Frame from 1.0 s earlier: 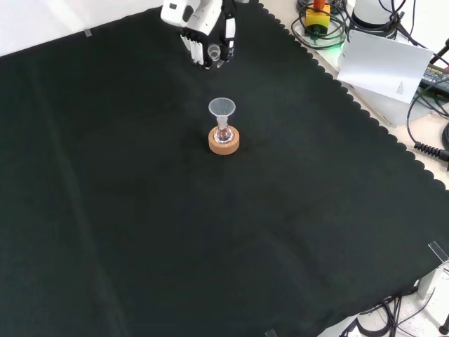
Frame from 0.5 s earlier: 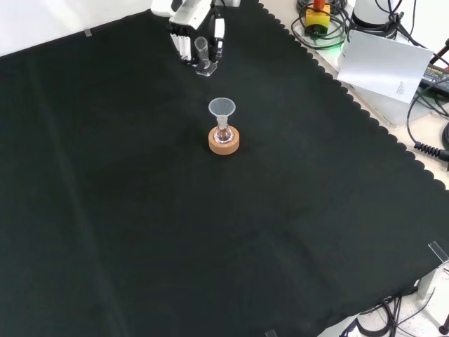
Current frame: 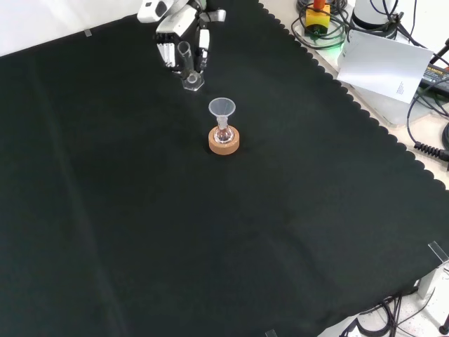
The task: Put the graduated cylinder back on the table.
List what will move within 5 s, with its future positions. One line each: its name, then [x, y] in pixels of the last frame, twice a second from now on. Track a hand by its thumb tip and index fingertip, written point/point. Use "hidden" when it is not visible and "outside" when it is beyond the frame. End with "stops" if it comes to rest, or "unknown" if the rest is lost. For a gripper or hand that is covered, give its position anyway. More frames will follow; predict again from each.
clear graduated cylinder: [189, 67] [179, 78] [171, 88] [167, 91] stops
white five-fingered robot hand: [199, 71]/[182, 74] [188, 83]/[173, 86] [179, 94]/[165, 97] [176, 97]/[161, 100] [175, 99]/[161, 103] [175, 99]/[160, 103] [175, 95]/[158, 101] [175, 93]/[153, 100] [178, 89]/[141, 96] [180, 74]/[138, 78] [182, 56]/[138, 56]

